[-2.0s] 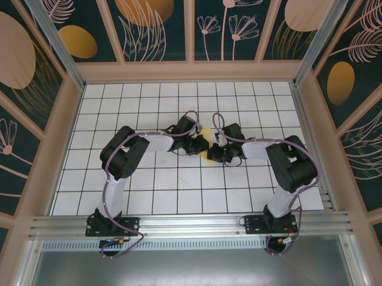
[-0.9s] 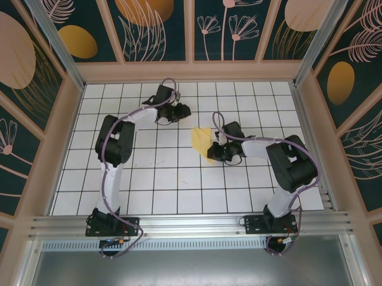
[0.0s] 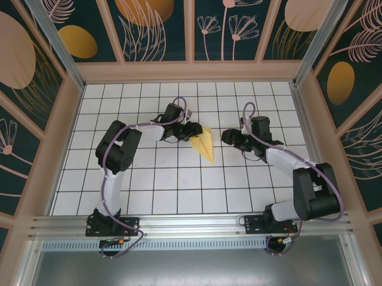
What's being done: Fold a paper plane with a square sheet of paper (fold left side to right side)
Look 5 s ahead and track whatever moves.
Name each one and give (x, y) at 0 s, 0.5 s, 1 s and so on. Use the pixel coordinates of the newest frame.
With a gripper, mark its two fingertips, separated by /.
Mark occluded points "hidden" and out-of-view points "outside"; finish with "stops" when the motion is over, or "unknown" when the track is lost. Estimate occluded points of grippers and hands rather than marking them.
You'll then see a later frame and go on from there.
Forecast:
yellow folded paper: (203, 142) (205, 141) (207, 127) (213, 106) (213, 108) (216, 107) (218, 125) (208, 138) stops
robot's left gripper: (197, 135)/(202, 132) (203, 134)/(205, 133) (205, 118)/(206, 117) (210, 95)/(211, 95) (211, 99)/(211, 98) (185, 98)/(193, 95) (140, 99)/(153, 94) (137, 100)/(150, 95) (153, 108)/(166, 103) (187, 131)/(197, 126) (199, 135)/(202, 134)
robot's right gripper: (222, 136)/(230, 140) (223, 140)/(231, 144) (233, 129)/(238, 137) (218, 123)/(220, 126) (214, 121)/(215, 123) (219, 116)/(219, 117) (222, 138)/(224, 137) (209, 148)/(212, 146) (200, 150)/(215, 146) (233, 132)/(245, 138) (237, 135)/(245, 142)

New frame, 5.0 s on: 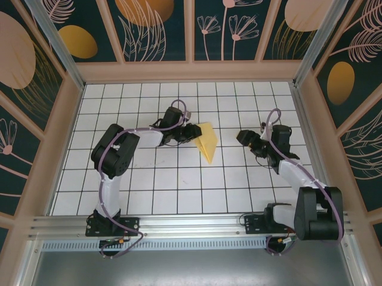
yellow folded paper: (207, 141) (209, 143) (211, 145) (211, 146) (210, 147) (209, 149) stops
robot's left gripper: (198, 135)/(202, 134) (202, 139)/(202, 139) (204, 139)/(204, 139) (204, 139)/(204, 139) (192, 136)/(198, 135) (203, 146)/(211, 148) (208, 160)/(218, 163) (208, 160)/(218, 164) (204, 160)/(214, 164) (204, 160)/(213, 164) (204, 161)/(210, 164)
robot's right gripper: (237, 135)/(246, 142) (229, 134)/(234, 139) (220, 133)/(224, 136) (216, 136)/(218, 138) (218, 139)/(218, 139) (215, 140)/(215, 141) stops

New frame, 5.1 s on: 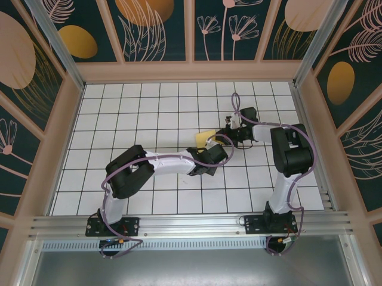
robot's left gripper: (204, 161)/(210, 164) (206, 162)/(208, 163) (209, 158)/(209, 158) (206, 160)/(207, 160) (205, 158)/(206, 158) (206, 156)/(207, 156) (205, 158)/(205, 158) (205, 159)/(205, 159) (205, 160)/(205, 160) (201, 157)/(204, 155) (193, 147)/(197, 144)
robot's right gripper: (213, 139)/(213, 140) (213, 140)/(214, 140) (222, 127)/(228, 132) (225, 140)/(231, 144) (214, 145)/(221, 148) (207, 145)/(214, 148) (208, 145)/(214, 148) (206, 146)/(212, 149) stops

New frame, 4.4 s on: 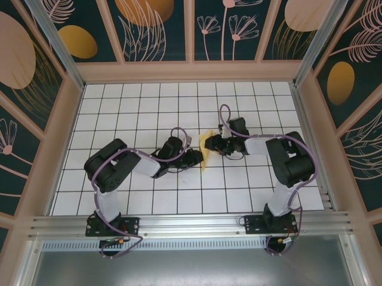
robot's left gripper: (202, 159)/(204, 158) (191, 148)/(195, 145) (196, 147)/(200, 144) (201, 143)/(202, 143) stops
robot's right gripper: (204, 146)/(210, 149) (204, 146)/(210, 149) (204, 146)/(210, 149) (204, 146)/(210, 149) (204, 146)/(210, 149) (204, 147)/(210, 149) (204, 147)/(210, 149) (212, 138)/(217, 141) (207, 135)/(210, 137) stops

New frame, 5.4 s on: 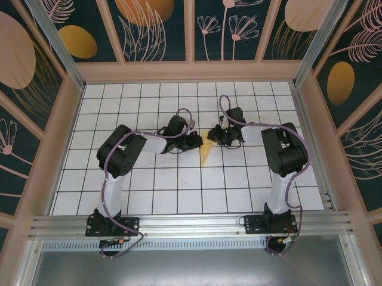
robot's left gripper: (202, 143)/(202, 143) (193, 140)/(196, 139) (209, 156)/(212, 155) (209, 155)/(213, 154) (206, 157)/(210, 157) (205, 159)/(208, 158) stops
robot's right gripper: (208, 138)/(211, 140) (209, 139)/(211, 140) (209, 139)/(211, 140) (209, 139)/(211, 140) (209, 139)/(211, 140) (209, 138)/(211, 140) (215, 133)/(216, 134) (207, 146)/(208, 146) (205, 149)/(206, 149) (206, 149)/(208, 149) (208, 146)/(210, 146)

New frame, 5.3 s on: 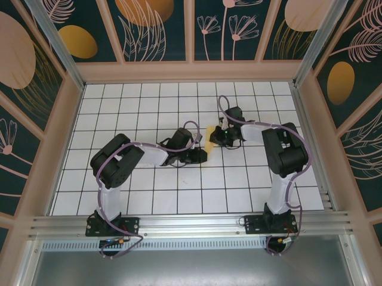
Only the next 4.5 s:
robot's left gripper: (205, 159)/(207, 159) (204, 160)/(207, 159) (211, 149)/(214, 149) (209, 152)/(212, 151) (209, 153)/(211, 153) (209, 153)/(210, 153) (207, 154)/(209, 154) (208, 145)/(211, 144) (208, 148)/(209, 148) (208, 149)/(209, 149)

